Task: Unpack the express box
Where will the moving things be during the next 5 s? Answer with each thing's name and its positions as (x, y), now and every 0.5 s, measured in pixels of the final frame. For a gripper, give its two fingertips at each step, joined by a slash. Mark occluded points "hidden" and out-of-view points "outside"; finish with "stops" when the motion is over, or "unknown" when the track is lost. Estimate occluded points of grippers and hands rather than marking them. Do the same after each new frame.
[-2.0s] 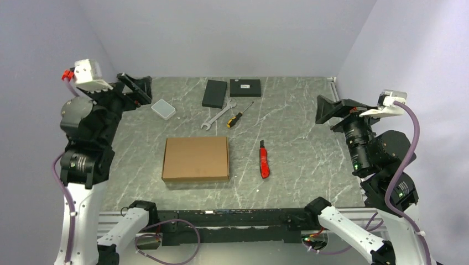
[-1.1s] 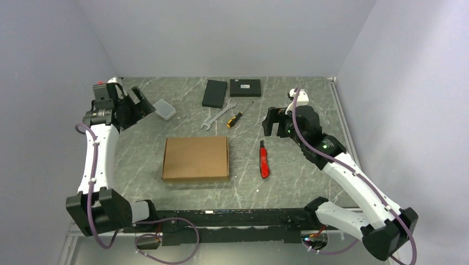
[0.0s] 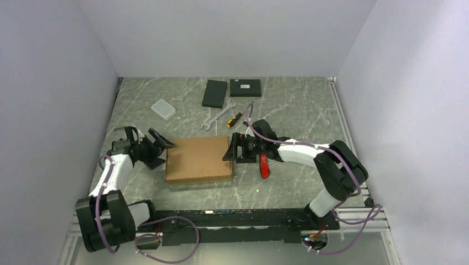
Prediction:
brown cardboard box: (199, 159) (213, 155) (213, 155) (214, 153) (215, 151) (216, 148) (217, 145) (217, 138) (220, 146) (222, 147) (224, 147)
robot's left gripper: (166, 160)/(175, 146) (180, 156)/(192, 143) (177, 160)/(190, 150) (187, 174)/(202, 165) (186, 166)/(201, 157) (184, 158)/(200, 149) (184, 152)/(200, 142) (185, 144)/(202, 135) (188, 148)/(204, 137) (189, 147)/(205, 137) (192, 149)/(208, 140)
robot's right gripper: (223, 159)/(236, 161) (234, 154)/(249, 157) (241, 161)/(256, 159) (235, 170)/(250, 166) (235, 164)/(252, 161) (236, 156)/(253, 156) (233, 137)/(251, 139) (233, 127)/(251, 130) (236, 127)/(253, 130) (236, 127)/(254, 127) (241, 135)/(259, 133)

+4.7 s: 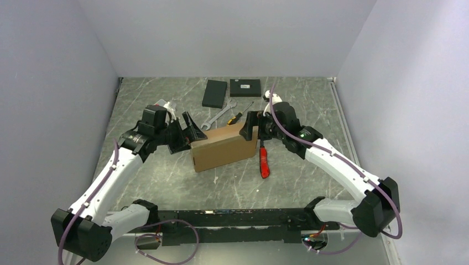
red utility knife: (264, 160) (264, 160) (264, 160) (264, 160) (264, 160) (274, 146) (285, 131) (267, 117) (239, 116) (222, 119) (215, 124)
robot's left gripper: (191, 146)/(207, 137) (189, 150)/(206, 143) (177, 127)/(197, 127) (175, 123)/(196, 123) (173, 122)/(194, 123) (170, 124)/(191, 124) (171, 123)/(192, 124) (186, 118)/(204, 118) (212, 118)/(216, 115) (211, 120)/(211, 120) (211, 115)/(213, 112)
robot's right gripper: (240, 132)/(258, 130) (240, 137)/(258, 133) (244, 134)/(264, 131) (271, 146)/(293, 151) (259, 161)/(278, 163) (264, 161)/(272, 162) (279, 138)/(286, 139) (261, 109)/(264, 110) (232, 122)/(232, 123) (221, 117)/(221, 118) (211, 123)/(212, 124)

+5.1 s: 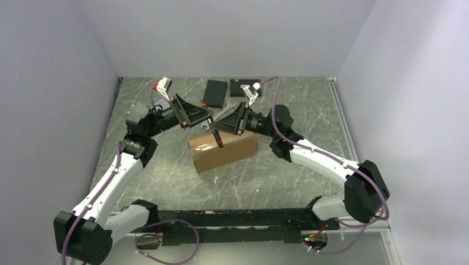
red utility knife: (213, 126) (215, 124) (218, 124) (218, 124) (222, 121) (231, 115) (231, 125) (224, 140) (223, 142) (223, 143) (227, 140)
robot's left gripper: (211, 114)/(213, 111) (213, 114)/(214, 111) (216, 118)/(216, 112) (215, 118)/(214, 112) (214, 115)/(213, 109) (186, 117)/(194, 106) (191, 113)/(198, 122) (217, 137)/(220, 144) (225, 148)/(225, 149) (224, 145)/(224, 146) (222, 143)/(222, 144)
robot's right gripper: (210, 125)/(211, 126) (212, 126)/(222, 125) (204, 147)/(223, 129) (210, 124)/(223, 117) (210, 117)/(215, 114) (250, 97)/(255, 96) (232, 127)/(234, 125) (227, 138)/(228, 136) (226, 143)/(226, 141) (226, 141)/(226, 139) (224, 139)/(225, 137)

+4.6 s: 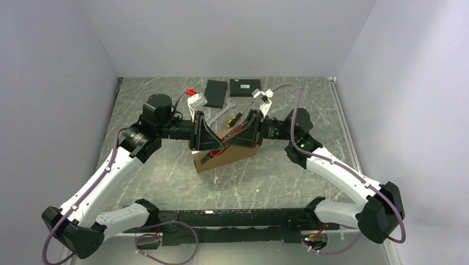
brown cardboard box: (224, 147) (224, 147) (224, 147) (224, 147) (224, 147) (224, 147) (224, 147) (224, 147) (226, 147) (241, 145) (242, 145)
red utility knife: (223, 143) (229, 138) (234, 133) (241, 125) (243, 126) (244, 124) (245, 122) (262, 113) (272, 115) (277, 112) (279, 109)
robot's left gripper: (224, 145)/(224, 146) (222, 145)/(223, 146) (230, 145)/(230, 146) (236, 128)/(236, 130) (239, 131)/(239, 133) (240, 128)/(240, 129) (226, 114)/(230, 124) (177, 133)/(191, 128) (189, 147)/(197, 140) (207, 148)/(215, 141) (184, 136)/(195, 135)
robot's right gripper: (225, 140)/(225, 138) (225, 141)/(225, 140) (235, 154)/(238, 146) (239, 150)/(248, 132) (242, 124)/(247, 117) (239, 120)/(241, 117) (238, 118)/(241, 116) (257, 109)/(262, 108) (269, 113)/(274, 112) (274, 109)/(279, 109) (282, 101)/(287, 100)

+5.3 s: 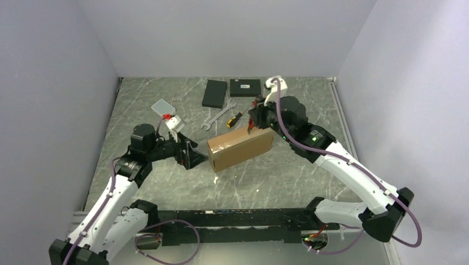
brown cardboard box: (242, 145) (242, 145) (243, 143) (249, 140) (253, 138) stops
red utility knife: (254, 115) (232, 113) (222, 116) hidden hidden hidden hidden hidden hidden hidden hidden
robot's left gripper: (198, 145)/(208, 157) (201, 145)/(211, 160) (210, 143)/(217, 154) (218, 139)/(224, 149) stops
robot's right gripper: (251, 110)/(256, 109) (229, 109)/(233, 107) (218, 112)/(222, 110) (216, 115)/(221, 113) (218, 114)/(223, 113) (216, 113)/(222, 112) (216, 114)/(221, 112) (217, 119)/(222, 117) (219, 130)/(224, 128) (221, 136)/(226, 134) (221, 134)/(226, 132)

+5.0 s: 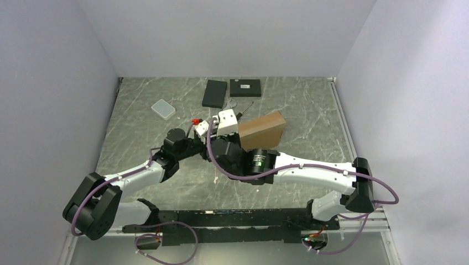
robot's left gripper: (218, 138)/(225, 148) (218, 138)/(225, 148) (218, 139)/(226, 149) (218, 139)/(226, 149) (218, 139)/(226, 149) (218, 136)/(226, 145) (216, 135)/(227, 149) (212, 133)/(222, 152) (217, 93)/(232, 106) (247, 108)/(262, 118) (264, 117)/(276, 129)
robot's right gripper: (220, 134)/(226, 133) (221, 135)/(227, 134) (223, 139)/(228, 138) (225, 140)/(230, 139) (226, 142)/(231, 142) (223, 131)/(228, 129) (243, 108)/(249, 107) (303, 107)/(309, 108) (317, 118)/(323, 120) (325, 122)/(330, 124) (323, 122)/(329, 124)

